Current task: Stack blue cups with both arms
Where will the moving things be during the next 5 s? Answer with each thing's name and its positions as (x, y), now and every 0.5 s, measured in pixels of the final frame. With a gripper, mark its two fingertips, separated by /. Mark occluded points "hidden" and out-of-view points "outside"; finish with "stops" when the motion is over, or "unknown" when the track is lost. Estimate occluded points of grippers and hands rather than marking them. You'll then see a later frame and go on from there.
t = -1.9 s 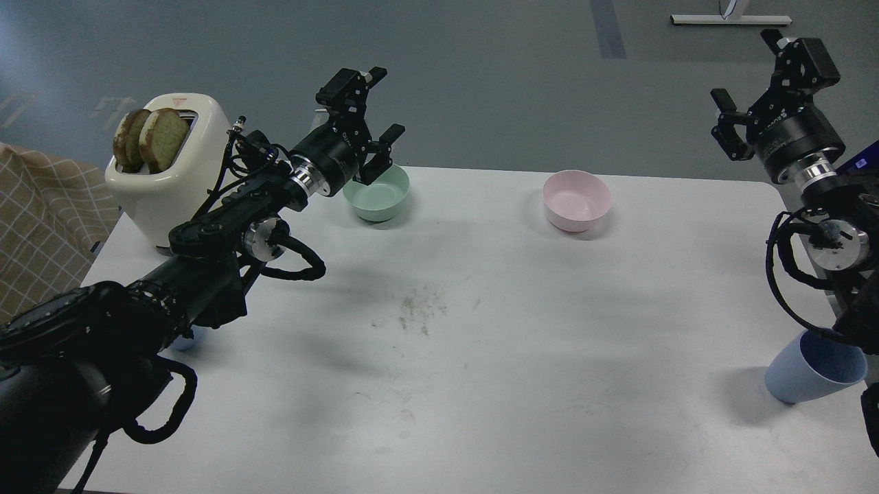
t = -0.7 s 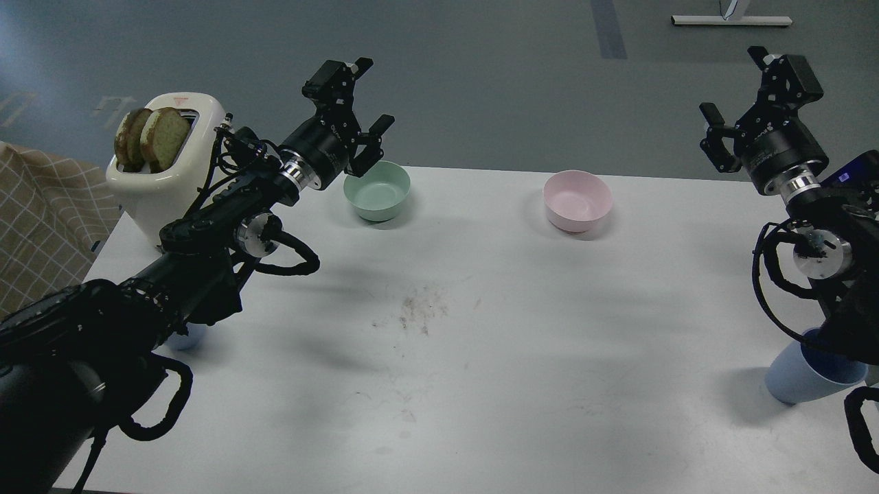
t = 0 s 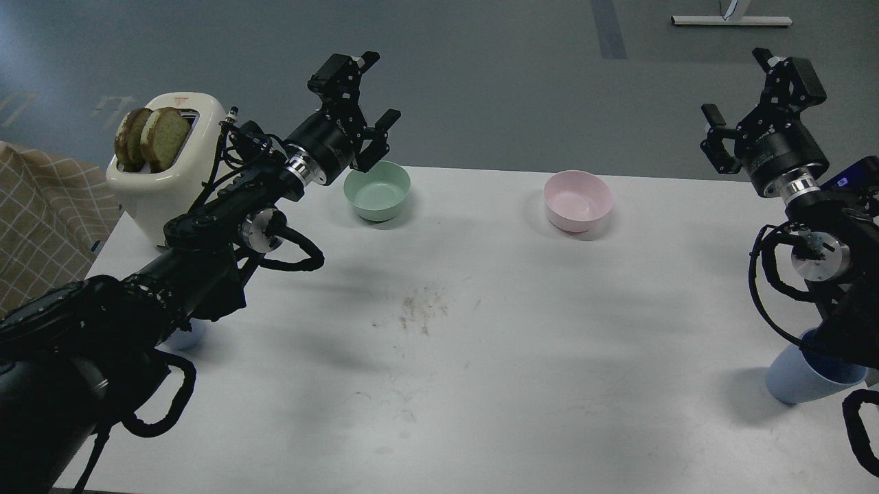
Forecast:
blue cup: (165, 313) (165, 313) (165, 313) (165, 313) (165, 313) (166, 311) (172, 301) (179, 291) (285, 211) (468, 243) (501, 293)
robot's left gripper: (375, 58)/(396, 110) (378, 54)/(399, 107) (387, 15)/(395, 72) (284, 99)/(253, 104) (169, 265)/(123, 251) (163, 290)/(118, 282) (153, 297)/(153, 297) (149, 294)/(149, 294) (257, 186)/(257, 186) (474, 213)/(474, 213) (493, 278)/(493, 278)
robot's right gripper: (760, 49)/(709, 100) (762, 49)/(711, 100) (765, 46)/(714, 97) (765, 42)/(714, 94) (764, 40)/(712, 92) (767, 43)/(715, 95) (771, 44)/(719, 96) (769, 46)/(717, 97) outside outside outside

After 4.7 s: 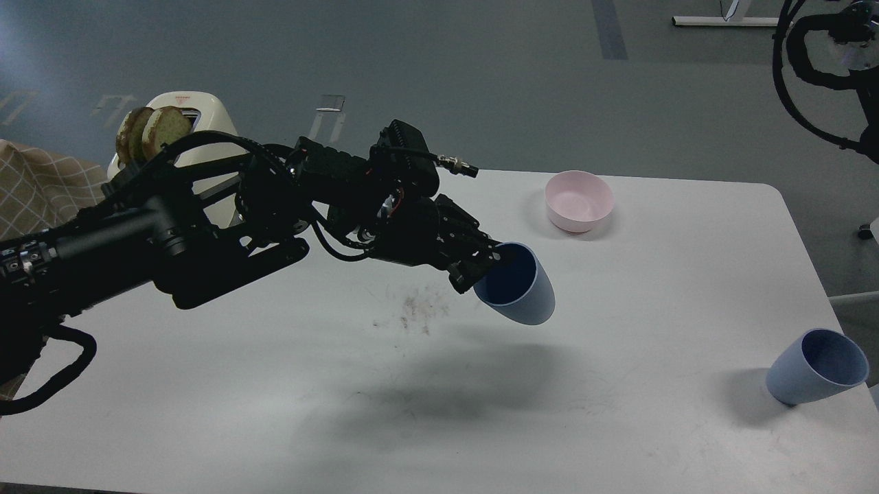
blue cup: (515, 284) (490, 301) (471, 314) stops
robot's left gripper: (507, 257)/(507, 257) (477, 284)/(477, 284) (467, 293)/(467, 293) (466, 304)/(459, 285) (478, 283)/(458, 237) (482, 1)/(450, 28) outside/(411, 21) outside/(456, 48) (463, 6)/(460, 66) (460, 4)/(457, 65) (455, 5)/(454, 66)
robot's right gripper: outside outside outside outside outside outside (858, 79)/outside outside (851, 343)/outside (811, 353)/(851, 356) (814, 364)/(814, 364)

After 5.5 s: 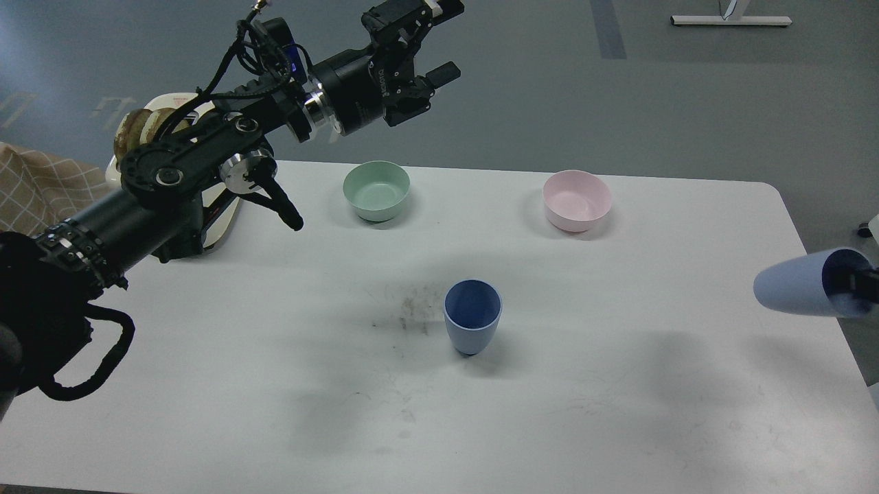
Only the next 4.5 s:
blue cup: (814, 283) (675, 244) (511, 240) (487, 267) (491, 275) (480, 285) (467, 297) (474, 297) (479, 294) (482, 294)
robot's left gripper: (457, 5)/(456, 66) (444, 4)/(443, 63) (434, 4)/(433, 64) (431, 2)/(431, 62) outside/(433, 58) outside/(433, 57) outside/(433, 56) outside/(415, 50) (336, 5)/(361, 64) (312, 53)/(343, 105)
robot's right gripper: (831, 282)/(831, 282) (671, 149)/(671, 149) (521, 224)/(521, 224) (485, 256)/(485, 256) (499, 258)/(499, 258) (493, 274)/(503, 252) (483, 258)/(508, 216) (544, 29)/(590, 27) outside outside/(697, 38)

